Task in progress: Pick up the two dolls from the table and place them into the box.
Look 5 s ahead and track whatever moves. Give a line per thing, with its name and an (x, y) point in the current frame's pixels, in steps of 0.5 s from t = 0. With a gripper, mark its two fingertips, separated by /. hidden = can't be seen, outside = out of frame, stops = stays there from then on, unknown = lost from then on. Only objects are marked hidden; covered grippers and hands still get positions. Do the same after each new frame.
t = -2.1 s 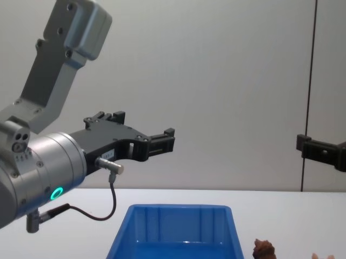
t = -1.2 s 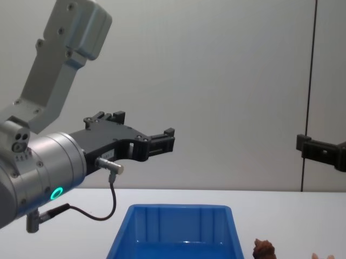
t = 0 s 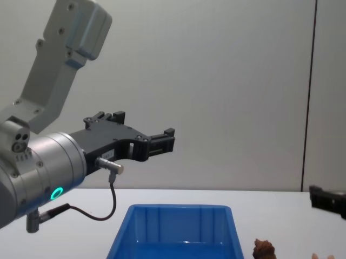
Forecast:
pink toy pig: (323, 257) (323, 257) (323, 257) (323, 257) (322, 257) (323, 247) (323, 214) (266, 211) (210, 208) hidden hidden
robot's right gripper: (311, 196)/outside (310, 236)/outside outside outside outside outside (311, 226)/(331, 222) (264, 194)/(282, 189) (201, 195)/(218, 189) (153, 213)/(188, 202) (168, 214)/(211, 202)

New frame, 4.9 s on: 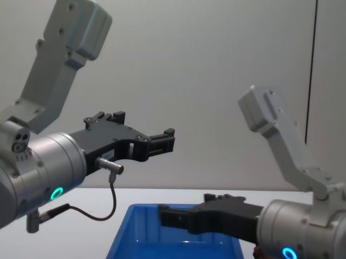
brown toy lion: (264, 251) (264, 251) (264, 251) (264, 251) (264, 251) (264, 251) (266, 251) (261, 239) (251, 210) (216, 195) (164, 254)
robot's right gripper: (160, 215)/(204, 202) (207, 217)/(253, 205) (247, 225)/(296, 212) (259, 244)/(309, 232) outside/(305, 255) outside outside outside (245, 218)/(261, 214) (213, 192)/(234, 187) (186, 215)/(228, 205)

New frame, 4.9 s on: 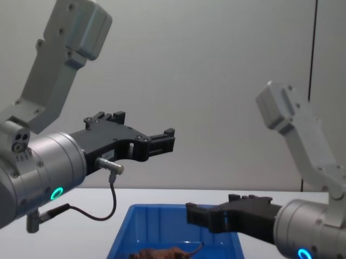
robot's left gripper: (120, 116)/(167, 132) (120, 116)/(167, 132) (120, 116)/(167, 132) (120, 116)/(167, 132) (113, 122)/(160, 137) (91, 146)/(138, 157) (68, 179)/(116, 190) (49, 209)/(97, 219) (43, 226)/(89, 236) (46, 240)/(90, 251) (50, 253)/outside
robot's right gripper: (188, 213)/(226, 203) (199, 211)/(245, 200) (245, 204)/(294, 193) (276, 206)/(327, 196) (285, 206)/(337, 196) (287, 206)/(340, 197) stops

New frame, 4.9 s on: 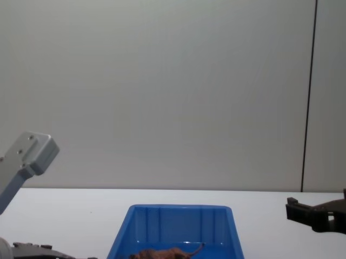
blue rubber toy: hidden hidden hidden (80, 250) (98, 223) (131, 196) (166, 181) (174, 178) (170, 178) hidden hidden
robot's left gripper: (48, 251)/outside outside outside (74, 249)/(83, 252) (89, 213)/(95, 215) (129, 182)/(133, 183) (168, 167)/(171, 169) (171, 165)/(175, 166) (159, 165)/(173, 172) (149, 164)/(181, 181) (146, 164)/(183, 183)

